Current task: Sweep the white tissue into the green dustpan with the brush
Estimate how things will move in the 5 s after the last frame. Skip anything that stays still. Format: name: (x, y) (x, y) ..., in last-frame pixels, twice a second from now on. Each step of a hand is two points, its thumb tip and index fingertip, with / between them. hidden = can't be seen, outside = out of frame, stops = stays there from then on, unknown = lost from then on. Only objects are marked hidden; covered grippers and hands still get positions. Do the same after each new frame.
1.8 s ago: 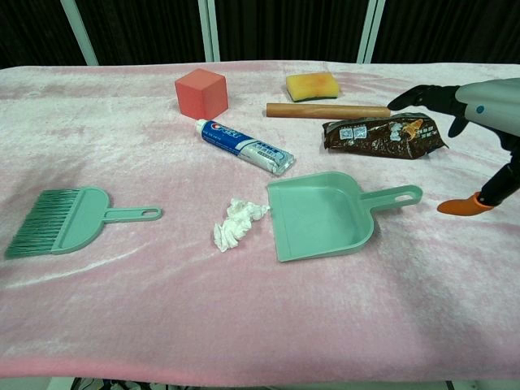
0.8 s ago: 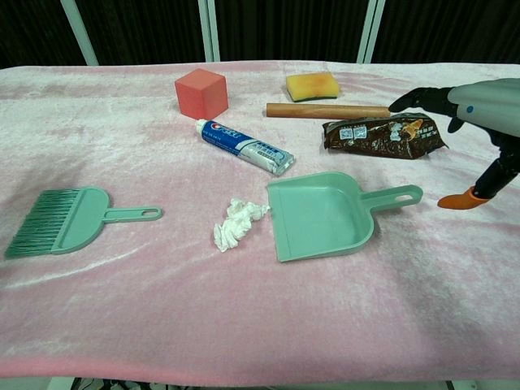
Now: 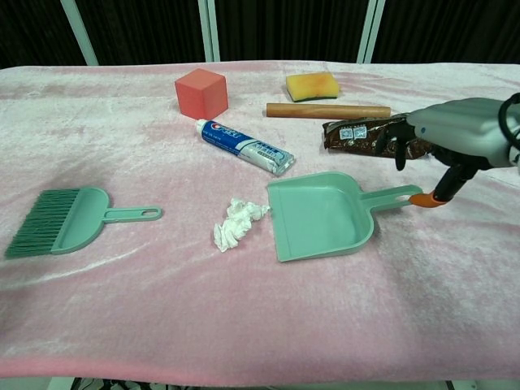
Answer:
green hand brush: (75, 220) (75, 220) (75, 220) (75, 220) (75, 220) (75, 220) (75, 220) (75, 220) (92, 216) (138, 209) (213, 205)
green dustpan: (330, 214) (330, 214) (331, 214) (330, 211) (330, 209) (335, 209) (342, 209) (348, 208) stops
left robot hand: outside outside outside outside (16, 164)/(47, 94) (81, 198)/(99, 160) (114, 218)/(126, 192) (124, 224)/(134, 204) (142, 216)/(148, 198) (183, 201)/(188, 184) (256, 191)/(259, 172)
right robot hand: (410, 200)/(377, 153) (401, 205)/(383, 180) (398, 211)/(384, 190) (398, 205)/(386, 186) (399, 200)/(387, 182) (404, 199)/(392, 182) (411, 199)/(399, 182) (416, 197)/(405, 180) (418, 196)/(406, 179) (416, 197)/(405, 180) (419, 193)/(408, 177)

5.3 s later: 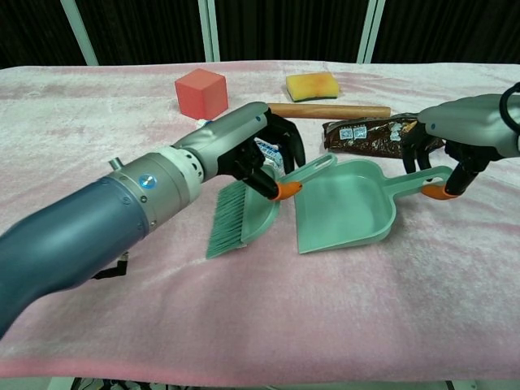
green hand brush: (258, 204) (344, 183) (366, 138) (286, 129) (287, 153) (335, 177) (372, 166) (370, 139) (339, 121) (287, 126) (194, 146)
green dustpan: (353, 204) (357, 218) (360, 225) (359, 227) (358, 229) (359, 229) (361, 228) (369, 226) (376, 228) (378, 233) (378, 233)
crumpled white tissue: hidden hidden (326, 205) (314, 213) (310, 214) (327, 216) (350, 218) (361, 217) (366, 220) (369, 224) (369, 224)
left robot hand: (301, 186)/(301, 167) (388, 163)/(387, 141) (411, 107)/(409, 85) (323, 100)/(321, 80) (322, 124)/(320, 105) (374, 148)/(371, 128) (415, 134)/(412, 113) (412, 104)/(409, 83) (378, 85)/(375, 65) (324, 96)/(323, 76) (236, 131)/(239, 112)
right robot hand: (422, 190)/(410, 174) (424, 201)/(412, 184) (428, 208)/(415, 190) (428, 213)/(415, 195) (428, 216)/(415, 198) (428, 218)/(416, 200) (430, 216)/(418, 198) (438, 217)/(427, 199) (449, 223)/(430, 198) (462, 228)/(426, 179) (472, 224)/(427, 155)

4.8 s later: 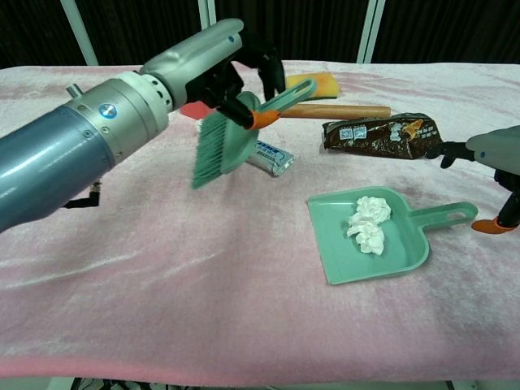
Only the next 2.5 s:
green hand brush: (240, 135) (125, 164) (58, 193) (63, 210) stops
left robot hand: (279, 114)/(281, 93) (172, 156)/(177, 139) (102, 192)/(116, 167) (86, 193)/(112, 147) (74, 172)/(102, 115) outside
right robot hand: (472, 226)/(427, 157) (471, 222)/(427, 153) (471, 221)/(427, 151) (489, 206)/(442, 132) (513, 183)/(465, 103) outside

